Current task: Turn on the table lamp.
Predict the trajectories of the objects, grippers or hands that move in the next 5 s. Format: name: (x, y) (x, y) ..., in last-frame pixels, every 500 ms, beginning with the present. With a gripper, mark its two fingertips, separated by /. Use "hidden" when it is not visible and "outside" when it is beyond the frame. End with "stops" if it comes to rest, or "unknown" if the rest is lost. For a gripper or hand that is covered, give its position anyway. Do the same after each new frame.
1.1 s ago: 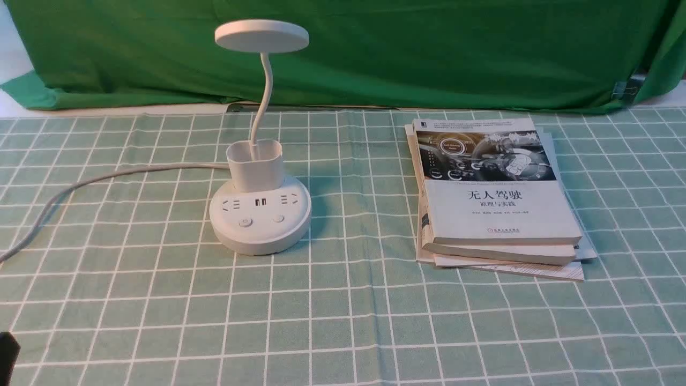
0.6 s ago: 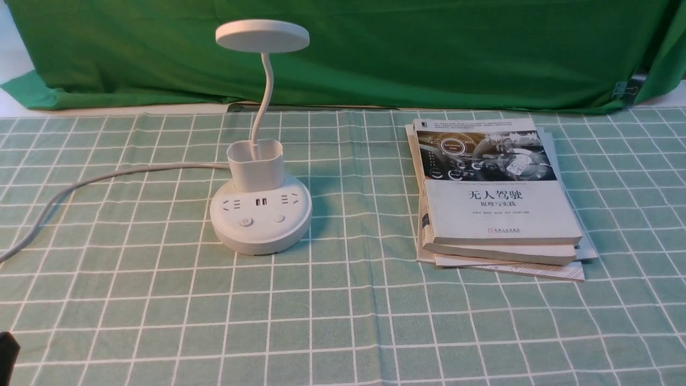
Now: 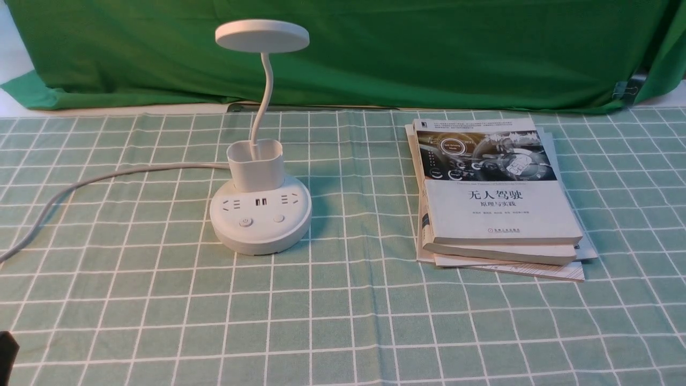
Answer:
robot's left gripper: outside outside outside (150, 243)/(152, 242) (271, 198)/(271, 198) (281, 209)/(282, 209) (283, 219)/(283, 219) (252, 242)/(253, 242) (143, 243)/(143, 243) (65, 258)/(65, 258) outside

